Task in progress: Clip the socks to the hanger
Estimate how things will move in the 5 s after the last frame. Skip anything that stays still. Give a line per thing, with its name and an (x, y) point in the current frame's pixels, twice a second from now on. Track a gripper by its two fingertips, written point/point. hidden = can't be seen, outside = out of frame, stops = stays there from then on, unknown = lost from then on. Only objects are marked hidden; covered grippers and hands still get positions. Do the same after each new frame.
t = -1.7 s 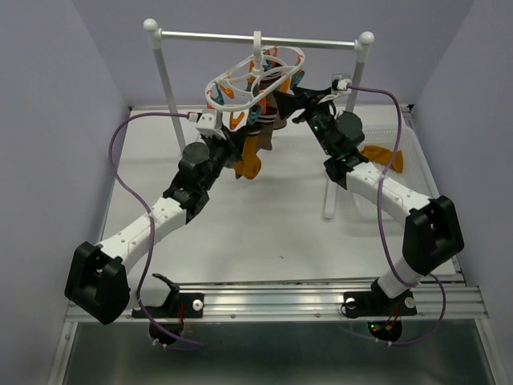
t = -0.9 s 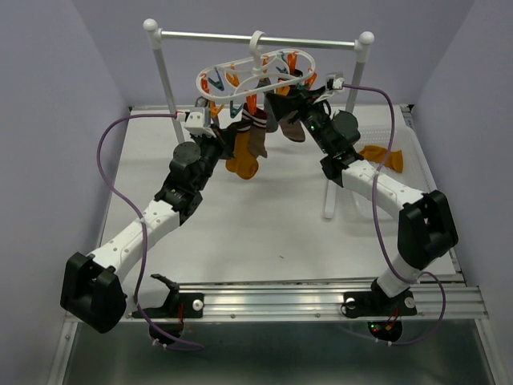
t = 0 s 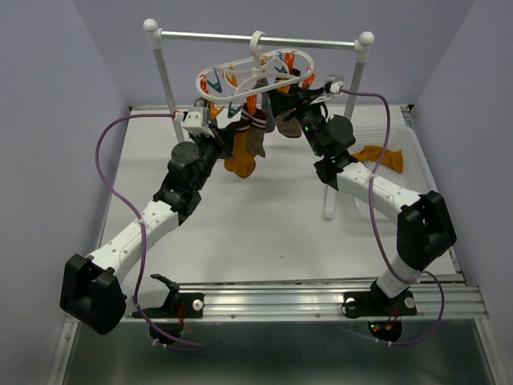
mustard sock with striped cuff: (241, 153) (242, 154) (242, 154) (256, 168) (275, 188) (292, 178) (279, 155) (272, 149) (268, 150) (271, 154) (272, 155)
brown sock with striped cuff: (254, 135) (256, 135) (258, 136) (260, 136) (262, 136) (261, 137) (250, 144) (242, 146) (235, 146) stops
brown sock with striped cuff: (289, 107) (285, 106) (281, 105) (276, 103) (271, 101) (273, 101) (285, 108) (289, 119) (291, 131) stops
grey sock: (204, 122) (207, 127) (210, 131) (212, 136) (214, 140) (213, 138) (205, 129) (205, 126) (209, 127) (211, 128) (213, 130)
grey sock: (267, 106) (263, 104) (258, 103) (255, 104) (252, 105) (254, 104) (261, 106) (265, 111) (267, 117) (268, 120) (270, 121)
robot's left gripper: (234, 128)/(234, 128) (234, 128)/(234, 128) (234, 128)/(234, 128) (238, 130)/(238, 130) (266, 163)/(266, 163) (287, 150)/(287, 150) (274, 126)/(274, 126) (270, 124)/(270, 124) (268, 126)/(268, 126) (269, 128)/(269, 128) (272, 130)/(272, 130)
robot's right gripper: (269, 86)/(285, 83) (275, 82)/(287, 81) (277, 83)/(285, 82) (276, 79)/(282, 79) (274, 77)/(280, 76) (275, 78)/(281, 78) (274, 85)/(280, 85) (265, 95)/(270, 92) (261, 99)/(266, 94) stops

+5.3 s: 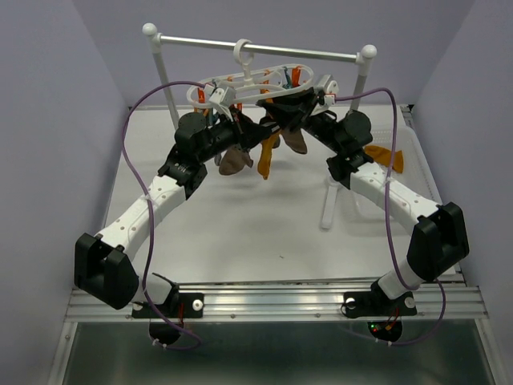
mustard sock with striped cuff: (268, 150) (270, 153) (272, 154) (273, 154) (273, 153) (275, 155) (268, 155) (250, 143) (258, 149) (255, 144) (258, 145)
brown sock with striped cuff: (236, 149) (242, 149) (243, 149) (243, 148) (243, 148) (232, 150) (230, 150) (230, 135) (233, 152) stops
brown sock with striped cuff: (293, 127) (295, 131) (296, 133) (297, 134) (296, 135) (293, 138) (294, 133) (281, 122) (287, 127) stops
grey sock: (216, 132) (218, 133) (221, 134) (222, 134) (221, 134) (216, 132) (208, 125) (201, 112) (207, 118) (204, 118) (202, 117)
grey sock: (272, 121) (272, 122) (272, 123) (273, 124) (272, 124) (270, 123) (268, 118) (260, 110) (266, 115) stops
robot's left gripper: (271, 129)/(271, 129) (272, 131)/(272, 131) (272, 132)/(272, 132) (274, 131)/(274, 131) (275, 130)/(275, 130) (274, 127)/(274, 127) (265, 127)/(266, 127) (242, 126)/(264, 128) (223, 135)/(247, 138) (228, 149)/(251, 156) (216, 142)/(241, 140)
robot's right gripper: (261, 104)/(265, 98) (263, 107)/(266, 100) (263, 108)/(266, 101) (264, 109)/(267, 102) (266, 111)/(269, 104) (261, 128)/(268, 106) (263, 132)/(274, 104) (269, 141)/(284, 119) (274, 155)/(291, 138) (291, 161)/(314, 148) (311, 146)/(340, 142)

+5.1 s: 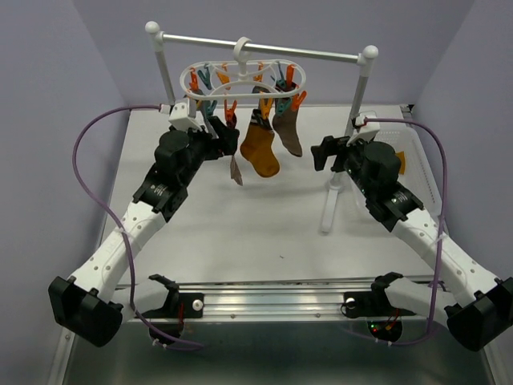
mustard sock with striped cuff: (259, 146) (256, 144) (254, 143) (251, 141) (247, 148) stops
brown sock with striped cuff: (233, 149) (232, 136) (231, 124) (229, 111) (221, 128) (220, 135) stops
brown sock with striped cuff: (287, 124) (290, 127) (293, 130) (297, 133) (287, 134) (287, 132) (291, 134) (290, 137) stops
grey sock: (202, 117) (209, 110) (217, 103) (224, 95) (209, 101) stops
grey sock: (263, 114) (267, 113) (272, 112) (277, 111) (267, 114) stops
robot's left gripper: (211, 134)/(238, 131) (187, 118)/(213, 107) (169, 105)/(194, 91) (178, 92)/(203, 78) (162, 89)/(189, 76) (150, 86)/(180, 74) (149, 88)/(179, 77) (148, 102)/(178, 93) (196, 140)/(223, 138) (187, 153)/(215, 150) (187, 154)/(215, 151)
robot's right gripper: (312, 146)/(341, 141) (310, 151)/(338, 145) (289, 174)/(310, 158) (288, 177)/(307, 160) (287, 176)/(305, 158) (286, 169)/(305, 150) (300, 154)/(324, 141) (331, 144)/(361, 144) (367, 145)/(396, 158) (388, 151)/(411, 165) (387, 155)/(405, 166)

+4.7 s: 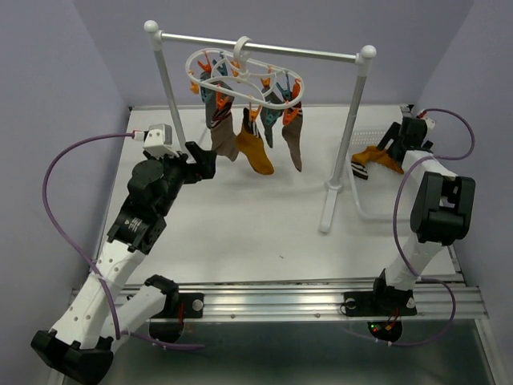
mustard sock with striped cuff: (375, 160) (375, 160) (374, 159) (396, 142) (363, 124) (360, 138) (356, 144) (362, 138) (359, 136) (328, 163) (296, 190)
robot's left gripper: (187, 154)/(215, 151) (189, 155)/(217, 152) (193, 155)/(220, 153) (211, 155)/(236, 161) (241, 167)/(260, 175) (287, 180)/(303, 199) (329, 157)/(351, 177) (348, 163)/(368, 186) (338, 153)/(361, 169) (339, 171)/(339, 171) (311, 184)/(311, 184)
robot's right gripper: (387, 147)/(409, 160) (387, 157)/(404, 167) (397, 160)/(397, 160) (411, 103)/(411, 103) (392, 81)/(392, 81) (378, 99)/(378, 99) (383, 99)/(383, 99) (382, 96)/(382, 96) (384, 97)/(384, 97) (381, 94)/(381, 94) (305, 137)/(311, 133)

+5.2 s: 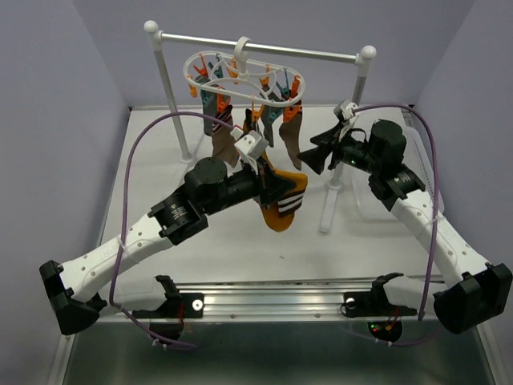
mustard sock with striped cuff: (284, 201) (265, 196) (246, 191) (234, 188) (234, 187) (234, 186) (233, 185) (229, 183) (239, 190) (252, 198) (250, 202)
robot's left gripper: (295, 182)/(295, 182) (256, 171)/(256, 171) (243, 165)/(243, 165) (239, 167)/(239, 167) (238, 167)/(238, 167) (237, 167)/(237, 167) (236, 171)/(236, 171) (214, 179)/(227, 159) (210, 175)/(238, 175) (238, 171)/(259, 194) (240, 164)/(260, 188)
robot's right gripper: (296, 155)/(309, 140) (297, 173)/(304, 138) (267, 209)/(266, 176) (243, 200)/(258, 168) (238, 205)/(253, 179) (236, 195)/(250, 174) (239, 183)/(242, 179) (236, 159)/(237, 159) (259, 178)/(259, 177) (255, 174)/(255, 173) (252, 174)/(252, 174)

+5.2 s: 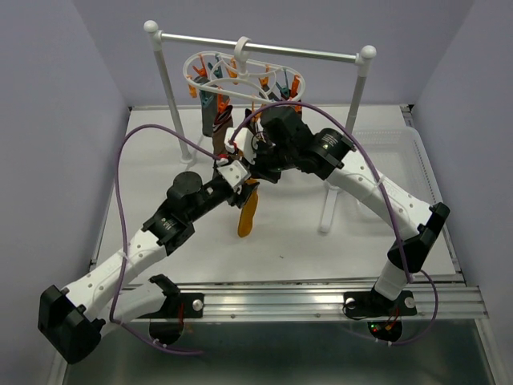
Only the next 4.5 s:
mustard sock with striped cuff: (249, 204) (240, 205) (244, 202) (247, 206) (250, 211) (249, 217) (250, 217) (252, 219) (246, 209) (247, 195)
robot's left gripper: (244, 164)/(259, 182) (250, 173)/(250, 173) (253, 171)/(253, 171) (263, 173)/(263, 173) (262, 183)/(262, 183) (262, 196)/(262, 196) (260, 199)/(260, 199) (263, 200)/(263, 200) (256, 190)/(256, 190) (258, 174)/(258, 174)
robot's right gripper: (250, 176)/(250, 176) (254, 174)/(254, 173) (271, 187)/(282, 155) (267, 180)/(281, 147) (259, 188)/(263, 164) (256, 183)/(258, 162) (252, 178)/(254, 167) (248, 154)/(257, 138) (279, 126)/(310, 106) (286, 114)/(318, 111)

